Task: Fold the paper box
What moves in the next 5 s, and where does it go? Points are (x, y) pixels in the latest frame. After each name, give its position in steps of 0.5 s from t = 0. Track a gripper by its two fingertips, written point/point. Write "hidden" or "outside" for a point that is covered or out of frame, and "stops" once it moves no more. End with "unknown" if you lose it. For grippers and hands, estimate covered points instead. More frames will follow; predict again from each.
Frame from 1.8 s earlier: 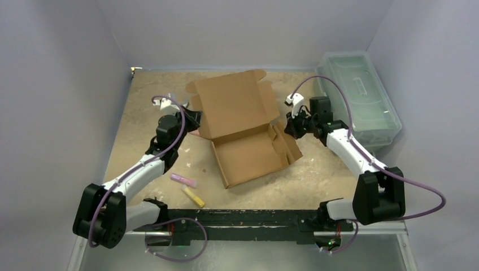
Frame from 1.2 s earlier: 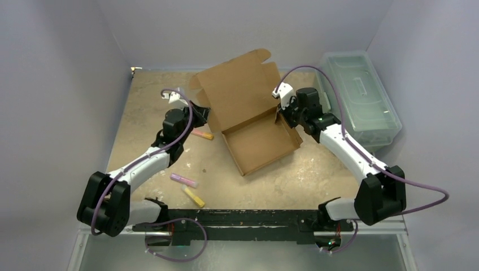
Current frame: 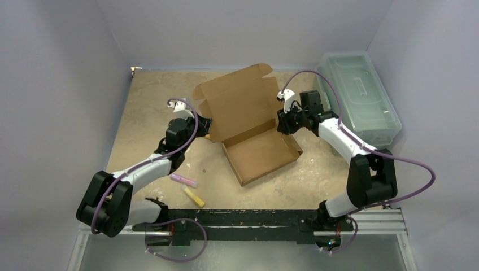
brown cardboard box: (247, 124) (247, 124) (247, 124) (247, 124) (247, 124) (247, 124) (247, 124) (247, 124) (249, 129) (251, 135) (251, 136)
robot's left gripper: (211, 119)/(211, 119) (211, 118)/(211, 118) (210, 119)/(211, 119) (210, 119)/(211, 119) (211, 119)/(211, 119) (211, 119)/(211, 119) (211, 120)/(211, 120) (211, 119)/(211, 119) (212, 118)/(214, 118) (197, 130)/(213, 127) (206, 163)/(218, 155)
robot's right gripper: (277, 129)/(280, 127) (275, 135)/(279, 132) (277, 134)/(277, 134) (279, 136)/(279, 136) (279, 136)/(280, 135) (282, 133)/(287, 128) (280, 134)/(291, 125) (279, 139)/(286, 134) (283, 135)/(283, 135) stops

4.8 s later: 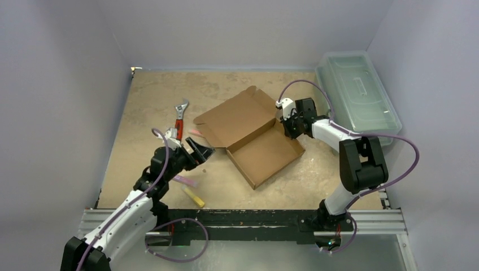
robot's left gripper: (202, 156)/(213, 149) (222, 166)/(238, 159) (224, 167)/(240, 160) (225, 166)/(240, 159) (228, 163)/(244, 158) (228, 164)/(244, 158) (235, 164)/(250, 158) (234, 166)/(247, 160) (234, 161)/(250, 159) (209, 146)/(227, 141) (205, 146)/(216, 134)
robot's right gripper: (285, 134)/(286, 134) (285, 135)/(287, 134) (284, 137)/(287, 135) (284, 136)/(287, 134) (287, 136)/(293, 130) (291, 137)/(291, 137) (288, 138)/(292, 135) (284, 132)/(285, 131) (277, 131)/(290, 121) (278, 134)/(288, 114) (277, 154)/(279, 133)

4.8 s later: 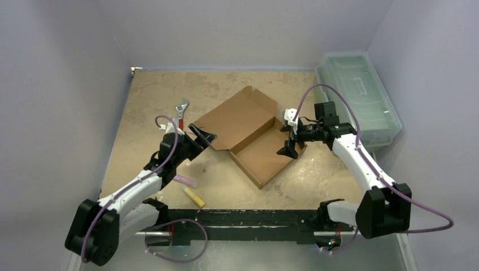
brown cardboard box: (251, 135) (252, 134) (252, 131) (252, 130) (250, 129) (249, 129) (249, 128) (249, 125) (249, 121) (250, 123) (251, 125)
robot's left gripper: (204, 146)/(216, 136) (208, 142)/(215, 134) (214, 125)/(215, 125) (211, 119)/(212, 119) (212, 127)/(213, 127) (213, 129)/(214, 129) (214, 132)/(214, 132) (211, 130)/(211, 130) (214, 121)/(214, 122) (215, 127)/(215, 127) (215, 133)/(215, 133)
robot's right gripper: (276, 152)/(280, 131) (277, 152)/(279, 132) (284, 142)/(292, 124) (284, 134)/(295, 124) (277, 132)/(286, 124) (277, 129)/(284, 122) (277, 128)/(278, 127) (276, 129)/(289, 117) (284, 152)/(289, 131) (286, 145)/(294, 130) (288, 141)/(296, 131)

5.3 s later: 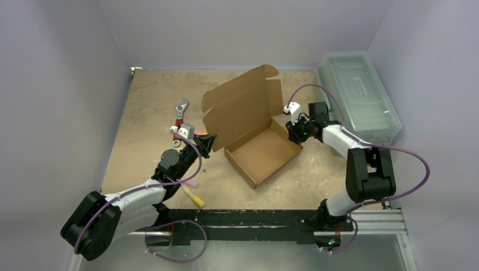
pink highlighter: (185, 181) (185, 181) (183, 180) (183, 180) (183, 180) (183, 180) (183, 180) (193, 168) (204, 154) (231, 151) (258, 150)
robot's left gripper: (215, 134)/(216, 134) (217, 129)/(218, 129) (216, 112)/(222, 113) (182, 121)/(201, 112) (185, 178)/(200, 166) (180, 181)/(191, 170) (178, 182)/(187, 172) (180, 172)/(182, 169) (193, 150)/(196, 148) (235, 144)/(237, 144) (259, 142)/(263, 143)
robot's right gripper: (289, 138)/(292, 135) (285, 137)/(296, 126) (285, 138)/(296, 122) (284, 137)/(295, 120) (282, 135)/(294, 118) (283, 136)/(296, 120) (283, 136)/(296, 120) (284, 136)/(296, 119) stops

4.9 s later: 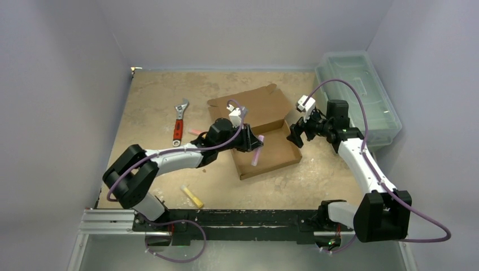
yellow highlighter: (192, 197) (192, 197) (192, 197) (193, 196) (195, 194) (198, 192) (223, 158) (254, 143) (253, 146) stops
robot's left gripper: (259, 142)/(262, 143) (246, 139)/(253, 140) (207, 166)/(215, 163) (188, 185)/(195, 180) (183, 196)/(192, 190) (193, 189)/(197, 186) (220, 152)/(225, 152) (257, 135)/(261, 137) (243, 128)/(252, 131) (196, 130)/(205, 122) (195, 136)/(201, 131)

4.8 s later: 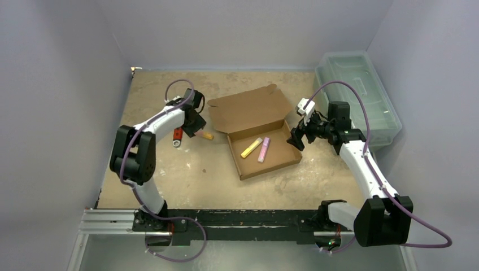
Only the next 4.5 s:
orange highlighter: (201, 134) (201, 133) (212, 138) (230, 142) (258, 142) (260, 148) (261, 152) stops
robot's left gripper: (195, 134)/(201, 128) (197, 134)/(203, 129) (197, 138)/(200, 136) (232, 142)/(234, 142) (257, 139)/(262, 142) (241, 127)/(256, 133) (200, 130)/(216, 125) (207, 128)/(218, 119) (212, 120)/(220, 112) (215, 118)/(220, 112)

